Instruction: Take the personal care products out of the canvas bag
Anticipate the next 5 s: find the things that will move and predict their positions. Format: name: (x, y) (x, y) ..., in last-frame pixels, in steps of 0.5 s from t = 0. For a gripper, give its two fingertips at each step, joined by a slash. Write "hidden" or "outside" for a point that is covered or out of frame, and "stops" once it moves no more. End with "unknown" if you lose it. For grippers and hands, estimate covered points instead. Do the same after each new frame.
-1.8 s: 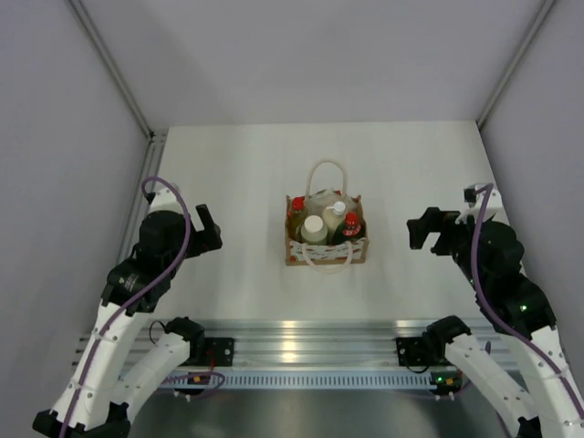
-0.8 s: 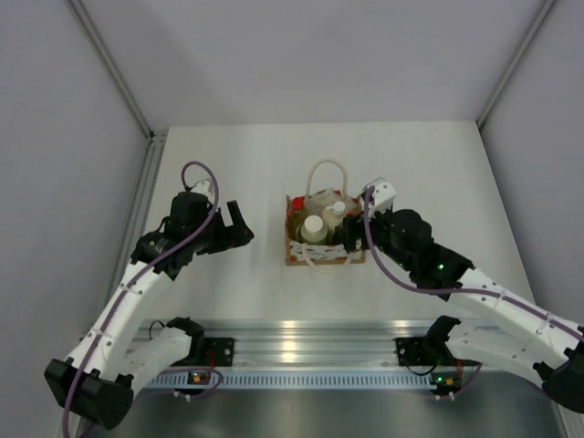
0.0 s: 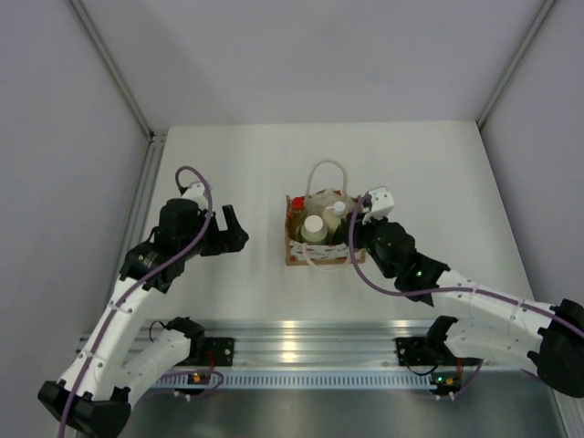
dark green bottle with red cap: (347, 235) (347, 235) (347, 234) (346, 234) (345, 233) (344, 231) (344, 229) (347, 222) (351, 210) (359, 199) (392, 192)
robot's right gripper: (342, 219)/(357, 214) (344, 216)/(354, 213) (343, 214)/(353, 212) (343, 214)/(353, 211) (342, 213)/(352, 210) (342, 209)/(351, 205) (341, 204)/(350, 201) (344, 192)/(354, 189) (347, 180)/(357, 176) (358, 163)/(369, 160) (400, 147)/(412, 147)

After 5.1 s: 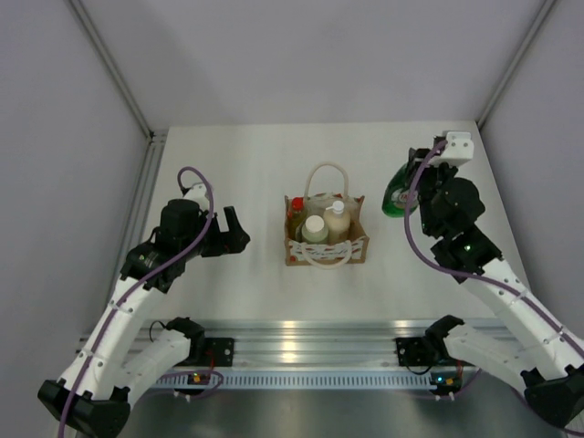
dark green bottle with red cap: (402, 190) (396, 213) stops
robot's left gripper: (218, 240)/(248, 237) (218, 241)/(249, 238) (218, 241)/(249, 238) (217, 241)/(248, 237) (242, 210)/(274, 208) (280, 192)/(308, 201) (286, 191)/(311, 200) (289, 193)/(311, 200) (291, 196)/(310, 202) (293, 200)/(310, 206) (295, 200)/(307, 204)
robot's right gripper: (413, 148)/(425, 148) (403, 178)/(414, 178) (398, 186)/(409, 186) (390, 176)/(420, 178) (347, 217)/(373, 207) (349, 236)/(374, 229) (358, 236)/(384, 231) (362, 234)/(390, 230) stops

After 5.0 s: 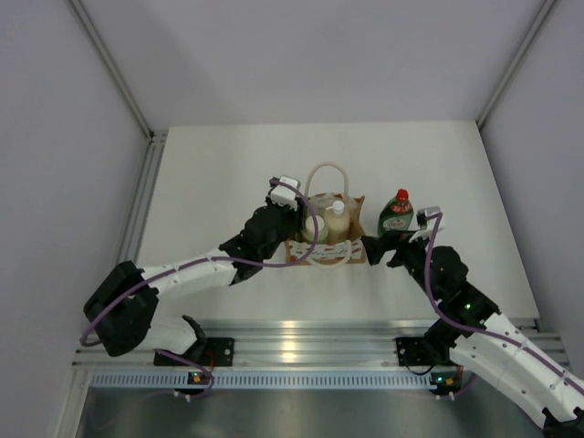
yellow bottle with red cap: (297, 222) (297, 222) (298, 220) (298, 215) (296, 199) (284, 180) (256, 169) (232, 167) (232, 185) stops
robot's left gripper: (295, 200)/(307, 204) (294, 199)/(305, 203) (296, 198)/(306, 202) (296, 187)/(307, 191) (294, 162)/(306, 165) (278, 140)/(292, 143) (239, 126)/(253, 127) (216, 134)/(227, 132) (216, 161)/(226, 159) (209, 158)/(233, 150) (199, 143)/(230, 128)
robot's right gripper: (363, 236)/(391, 231) (363, 236)/(391, 231) (364, 237)/(392, 232) (363, 237)/(392, 233) (355, 244)/(382, 236) (352, 247)/(379, 238) (351, 248)/(378, 238) (350, 249)/(376, 237) (350, 250)/(374, 237) (350, 250)/(374, 236) (345, 250)/(370, 238)

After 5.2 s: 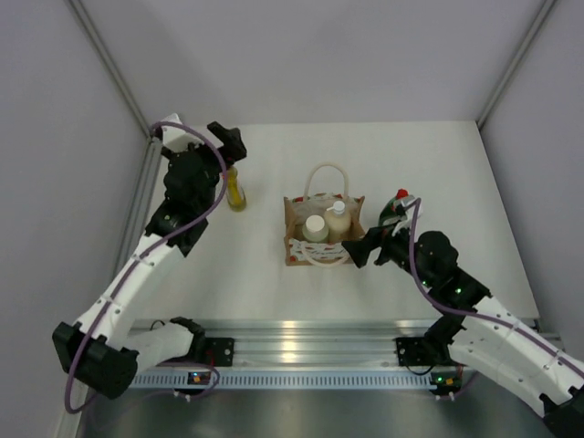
robot's left gripper: (207, 144)/(237, 129) (278, 213)/(307, 213) (274, 223)/(304, 223) (276, 232)/(305, 232) stops
robot's right gripper: (343, 241)/(369, 229) (339, 213)/(365, 202) (332, 209)/(354, 198) (332, 212)/(349, 204) (328, 209)/(343, 202) (327, 208)/(339, 202) stops

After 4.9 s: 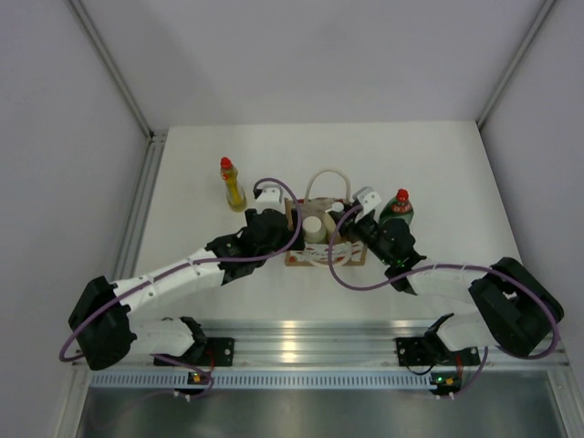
cream pump bottle: (335, 224) (336, 220) (339, 210) (341, 202) (350, 202) (379, 211) (391, 237) (385, 251) (382, 256) stops
robot's right gripper: (330, 209)/(337, 203) (332, 203)/(339, 197) (334, 190)/(342, 183) (336, 179)/(345, 172) (347, 177)/(356, 170) (380, 184)/(391, 178) (393, 211)/(403, 207) (388, 229)/(397, 226) (387, 237)/(396, 234) (383, 240)/(392, 237) (378, 239)/(406, 230)

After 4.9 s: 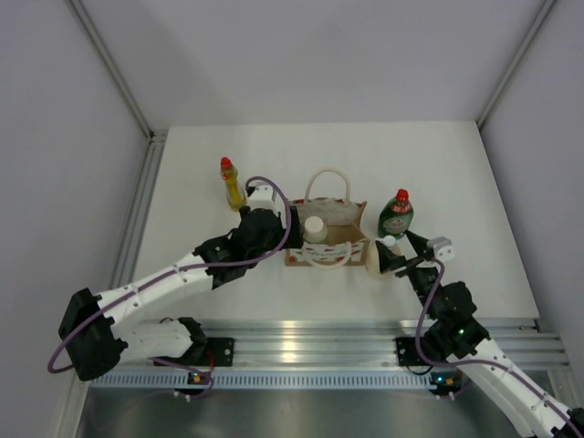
pale green bottle with wide white cap: (314, 233) (314, 233) (314, 233) (316, 235) (318, 237) (318, 236) (318, 235) (320, 233) (320, 228) (316, 215) (310, 196)
robot's left gripper: (272, 228)/(303, 228) (269, 228)/(300, 229) (267, 236)/(297, 234) (267, 242)/(296, 238) (265, 242)/(294, 238) (265, 241)/(294, 237) (264, 240)/(293, 235) (263, 240)/(291, 235) (261, 239)/(290, 234) (252, 236)/(283, 232) (232, 231)/(265, 224)
robot's right gripper: (378, 239)/(405, 230) (371, 221)/(404, 206) (314, 227)/(341, 209) (301, 234)/(327, 216) (299, 240)/(323, 222) (298, 238)/(318, 224) (305, 235)/(323, 222) (307, 231)/(326, 218) (309, 228)/(327, 215) (306, 208)/(326, 194) (298, 187)/(318, 171)

